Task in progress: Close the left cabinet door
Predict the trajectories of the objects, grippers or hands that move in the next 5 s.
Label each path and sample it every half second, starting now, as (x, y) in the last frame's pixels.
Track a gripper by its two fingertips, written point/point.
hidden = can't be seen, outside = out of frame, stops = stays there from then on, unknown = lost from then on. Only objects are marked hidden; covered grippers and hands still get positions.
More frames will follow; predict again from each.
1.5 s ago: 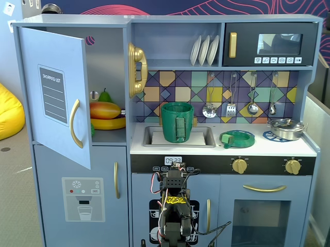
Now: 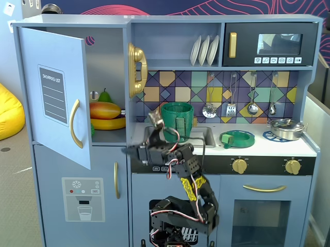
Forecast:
blue cabinet door with shopping list: (56, 93) (56, 93) (56, 93) (57, 92) (63, 90) (71, 87) (75, 85) stops
gripper: (125, 152)/(125, 152) (99, 125)/(99, 125) (77, 120)/(77, 120) (66, 119)/(66, 120) (85, 110)/(85, 110) (109, 101)/(109, 101) (118, 97)/(117, 97) (125, 98)/(124, 98) (124, 106)/(124, 106) (157, 134)/(157, 134) (182, 191)/(181, 191)

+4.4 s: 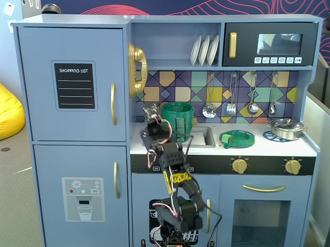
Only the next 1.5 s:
gripper: (150, 126)/(149, 126) (179, 180)/(179, 180) (183, 224)/(182, 224) (183, 227)/(182, 227)

